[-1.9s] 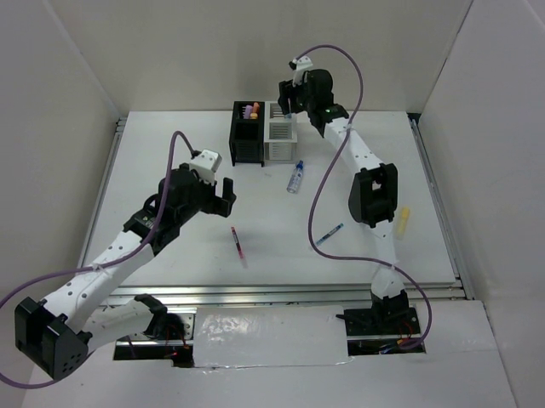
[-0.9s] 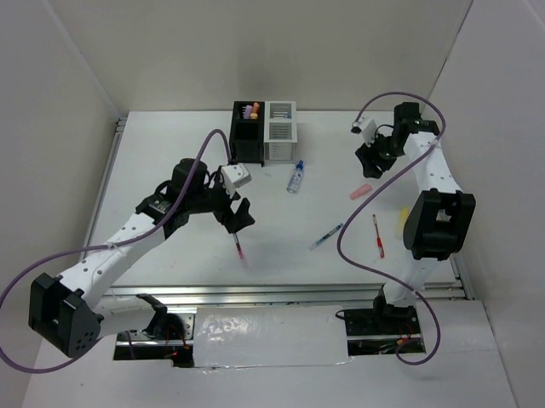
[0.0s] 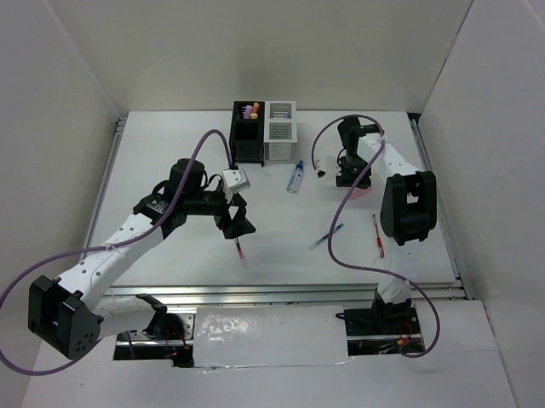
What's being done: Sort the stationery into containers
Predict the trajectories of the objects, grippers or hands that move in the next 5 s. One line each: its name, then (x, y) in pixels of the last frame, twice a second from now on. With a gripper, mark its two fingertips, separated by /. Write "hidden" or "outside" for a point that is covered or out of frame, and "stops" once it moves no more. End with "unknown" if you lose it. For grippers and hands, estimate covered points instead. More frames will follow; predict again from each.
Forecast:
pink translucent eraser: (360, 191) (360, 191) (360, 191) (358, 192) (358, 193) (339, 177) (313, 132) (291, 102) (278, 93) hidden hidden
robot's left gripper: (247, 205)/(256, 228) (246, 204)/(256, 227) (246, 205)/(256, 227) (245, 205)/(256, 228) (245, 205)/(256, 227) (243, 205)/(255, 225) (223, 197)/(239, 207) (224, 193)/(240, 202) (223, 193)/(239, 202) (218, 191)/(236, 198) (211, 187)/(232, 192)
robot's right gripper: (365, 189)/(364, 176) (361, 198)/(355, 184) (356, 197)/(349, 181) (356, 202)/(349, 188) (359, 200)/(356, 194) (334, 190)/(333, 185) (307, 132)/(309, 126) (283, 79)/(287, 77) (277, 88)/(281, 86) (272, 99)/(279, 96) (284, 96)/(300, 97)

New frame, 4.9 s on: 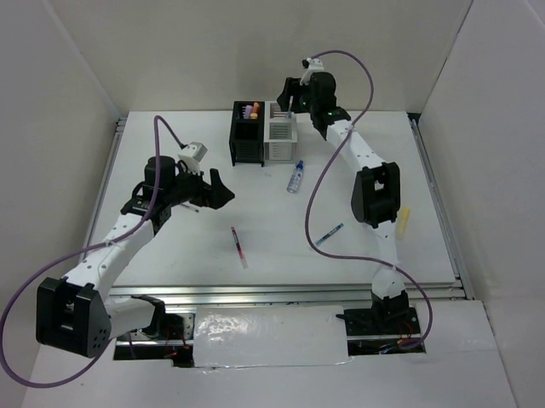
clear bottle with blue cap: (295, 177) (295, 177) (295, 177) (295, 177) (297, 178) (307, 181) (323, 192) (333, 194) (334, 194) (330, 172) (312, 128)
robot's left gripper: (213, 188)/(234, 194) (205, 185)/(228, 191) (205, 187)/(227, 193) (203, 189)/(226, 194) (202, 193)/(225, 198) (201, 194)/(224, 199) (201, 195)/(224, 200) (201, 195)/(224, 200) (202, 197)/(225, 201) (202, 192)/(225, 198) (204, 190)/(227, 196)
robot's right gripper: (277, 100)/(293, 99) (302, 115)/(317, 122) (296, 158)/(308, 165) (295, 169)/(306, 175) (294, 176)/(306, 182) (303, 186)/(311, 189) (318, 199)/(331, 204) (328, 186)/(339, 189) (328, 186)/(337, 187) (326, 174)/(334, 175) (312, 116)/(321, 116)

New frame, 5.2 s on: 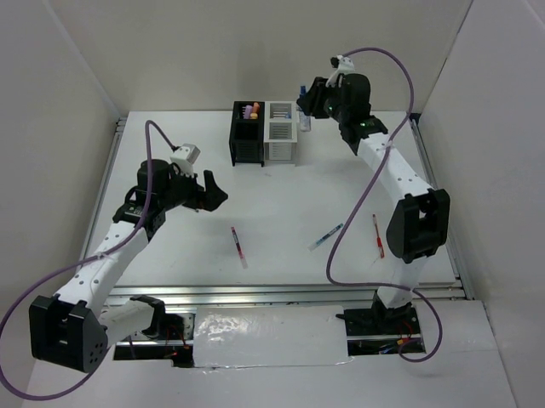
clear bottle with blue cap: (304, 110) (261, 97) (239, 108) (240, 112) (244, 120) (251, 137) stops
thin dark blue pen: (179, 203) (179, 203) (179, 203) (179, 203) (179, 203) (179, 203) (179, 203) (179, 203) (179, 203) (182, 194) (185, 186)
robot's left gripper: (204, 188)/(227, 194) (192, 185)/(213, 186) (183, 183)/(204, 182) (178, 184)/(200, 183) (167, 180)/(189, 182) (148, 186)/(171, 181) (140, 193)/(160, 180) (151, 204)/(168, 192) (164, 205)/(173, 197) (170, 194)/(172, 192) (179, 172)/(179, 172)
robot's right gripper: (299, 101)/(308, 100) (254, 89)/(262, 87) (231, 101)/(239, 99) (234, 103)/(242, 102) (233, 108)/(245, 107) (234, 105)/(247, 103) (290, 93)/(301, 93) (312, 110)/(321, 110) (314, 112)/(322, 112) (315, 115)/(323, 115) (326, 116)/(333, 116)

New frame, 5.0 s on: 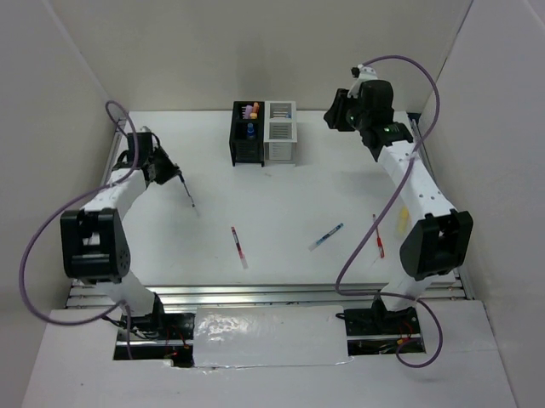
thin dark blue pen: (185, 186) (222, 140) (270, 109) (281, 128) (284, 140) stops
robot's left gripper: (179, 172)/(179, 172) (226, 108)/(226, 108) (279, 95)/(279, 95) (283, 104)/(285, 105) (269, 97)/(280, 105) (239, 178)/(236, 189) (240, 251)/(229, 257) (251, 256)/(239, 261) (251, 259)/(240, 263) (248, 263)/(245, 264) (289, 215)/(287, 219)
robot's right gripper: (326, 116)/(333, 116) (343, 119)/(351, 120) (349, 120)/(356, 121) (346, 121)/(358, 122) (343, 122)/(356, 123) (347, 140)/(358, 139) (352, 149)/(362, 148) (357, 152)/(367, 152) (363, 152)/(374, 153) stops

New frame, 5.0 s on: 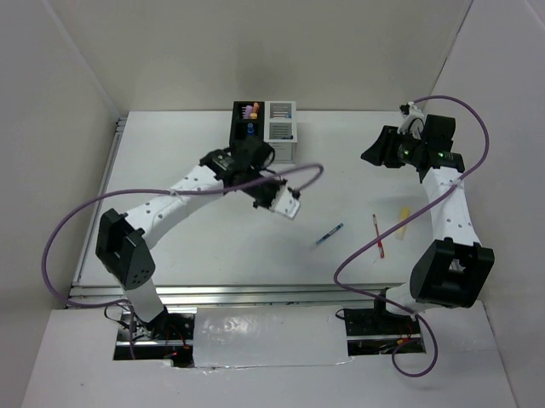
red and black pen with clear cap: hidden (278, 109) (284, 104) (282, 131) (277, 137) (277, 137) (277, 137) (277, 137) (277, 137) (277, 137) hidden
light blue pen with clear cap: (326, 236) (326, 236) (326, 236) (326, 236) (326, 236) (326, 236) (326, 236) (326, 236) (323, 234) (292, 218) (283, 145)
robot's left gripper: (290, 207)/(288, 211) (281, 94)/(283, 96) (285, 87)/(287, 90) (276, 106)/(287, 117) (220, 56)/(236, 68) (166, 157)/(188, 164) (175, 178)/(194, 180) (178, 176)/(197, 178) (178, 176)/(197, 178) (182, 173)/(202, 176) (170, 155)/(191, 158)
robot's right gripper: (363, 155)/(372, 156) (362, 155)/(371, 156) (362, 151)/(374, 149) (349, 158)/(364, 151) (323, 178)/(330, 166) (308, 233)/(307, 218) (318, 262)/(314, 244) (314, 254)/(310, 238) (319, 246)/(317, 242) (285, 226)/(285, 226) (292, 112)/(292, 111)

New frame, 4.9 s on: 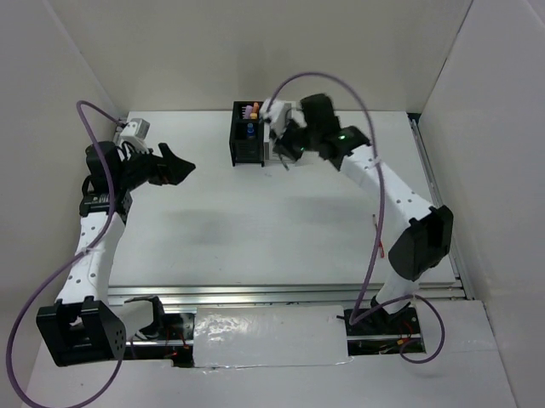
light blue pen with clear cap: (282, 158) (286, 111) (282, 108) (283, 120) (283, 133) stops
thin red pen: (378, 236) (378, 236) (378, 236) (378, 236) (378, 236) (378, 236) (378, 236) (378, 236) (378, 236) (364, 226) (320, 206)
robot's left gripper: (173, 161)/(194, 164) (172, 157)/(192, 159) (173, 159)/(193, 161) (173, 160)/(194, 162) (171, 159)/(192, 163) (171, 159)/(193, 164) (173, 161)/(194, 165) (175, 162)/(196, 167) (177, 161)/(198, 166) (185, 158)/(205, 167) (257, 191)/(259, 222)
robot's right gripper: (274, 149)/(274, 149) (289, 97)/(289, 97) (284, 97)/(284, 97) (276, 115)/(289, 110) (338, 117)/(349, 115) (367, 209)/(376, 209) (373, 222)/(379, 223) (373, 217)/(379, 217) (371, 220)/(377, 220) (363, 212)/(363, 212) (314, 166)/(314, 166)

